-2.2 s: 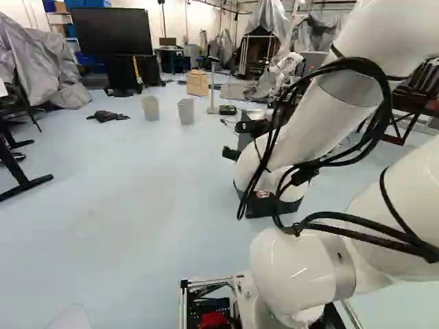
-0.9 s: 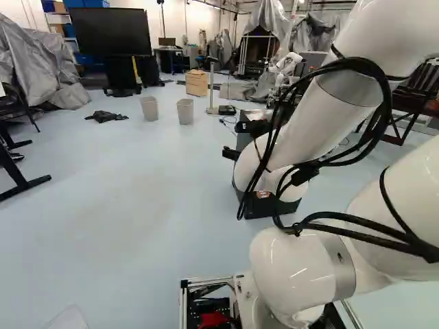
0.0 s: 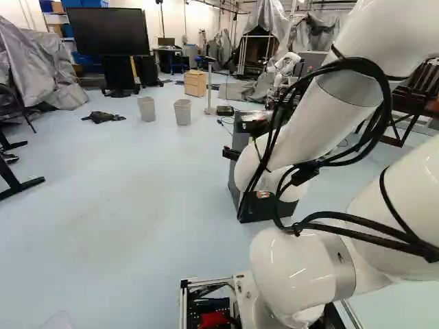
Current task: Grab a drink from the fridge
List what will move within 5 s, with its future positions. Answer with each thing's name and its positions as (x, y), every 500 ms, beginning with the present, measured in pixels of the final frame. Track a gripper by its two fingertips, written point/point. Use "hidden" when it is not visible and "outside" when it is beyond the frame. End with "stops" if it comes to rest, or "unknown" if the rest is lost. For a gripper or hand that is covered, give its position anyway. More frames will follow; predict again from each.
robot's right gripper: (227, 148)/(257, 147) (227, 148)/(257, 147) (225, 147)/(255, 146) (226, 137)/(255, 140) (229, 133)/(258, 139) (234, 134)/(260, 144) (239, 138)/(264, 150) (242, 144)/(265, 156) (240, 148)/(263, 159) (242, 146)/(264, 157) (246, 145)/(267, 157)

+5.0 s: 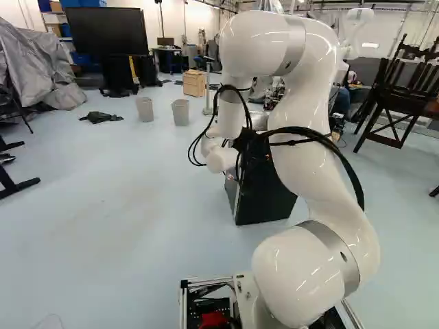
black mini fridge door: (272, 180) (272, 180) (272, 180) (273, 181) (274, 183) (276, 187) (280, 192) (283, 195) (287, 198) (293, 201) (301, 204)
robot's right gripper: (246, 145)/(267, 157) (247, 144)/(269, 156) (248, 142)/(269, 155) (249, 142)/(270, 154) (252, 143)/(274, 155) (255, 148)/(278, 160) (258, 153)/(283, 166) (263, 160)/(291, 172) (273, 164)/(303, 177) (285, 167)/(317, 182) (298, 173)/(332, 191)

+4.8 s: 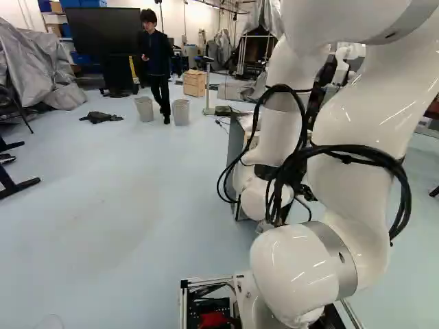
black mini fridge door: (297, 203) (307, 205) (316, 206) (326, 207) (332, 206) (336, 205) stops
robot's right gripper: (292, 171)/(326, 187) (307, 175)/(343, 195) (323, 179)/(360, 203) (340, 182)/(376, 208) (356, 183)/(390, 211) (371, 183)/(403, 213) (382, 185)/(412, 215) (363, 180)/(399, 208) (335, 174)/(372, 196) (308, 166)/(344, 181) (290, 160)/(322, 170)

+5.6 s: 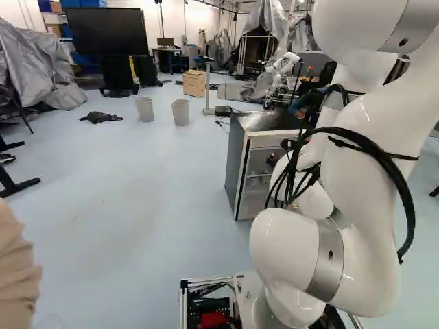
robot's right gripper: (272, 155)/(302, 160) (273, 151)/(302, 155) (274, 149)/(301, 153) (276, 149)/(304, 154) (282, 148)/(310, 155) (292, 148)/(320, 157) (303, 153)/(329, 166) (306, 161)/(330, 178) (304, 164)/(326, 182) (304, 159)/(325, 178) (304, 162)/(322, 183)

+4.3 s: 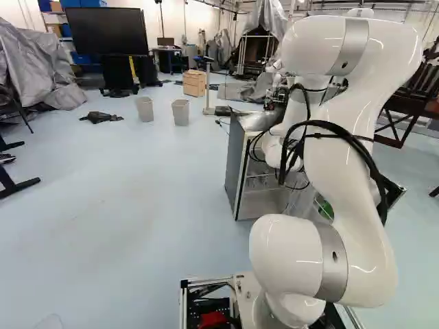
robot's right gripper: (305, 161)/(327, 179) (303, 160)/(323, 180) (304, 163)/(322, 184) (306, 160)/(323, 182) (309, 158)/(325, 179) (315, 156)/(329, 178) (319, 155)/(332, 177) (318, 154)/(331, 175) (315, 156)/(333, 173) stops

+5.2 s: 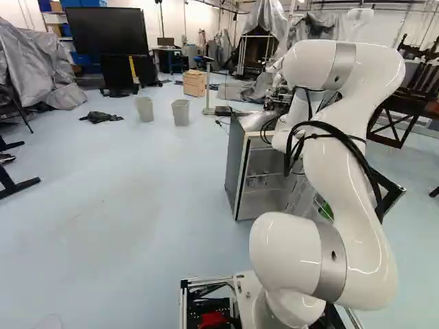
robot's right gripper: (319, 156)/(337, 172) (322, 156)/(340, 173) (329, 162)/(336, 169) (329, 162)/(336, 169) (329, 161)/(336, 168) (329, 159)/(337, 165) (329, 157)/(337, 163) (328, 152)/(336, 157) (321, 144)/(331, 148) (311, 140)/(321, 143) (300, 139)/(311, 140)

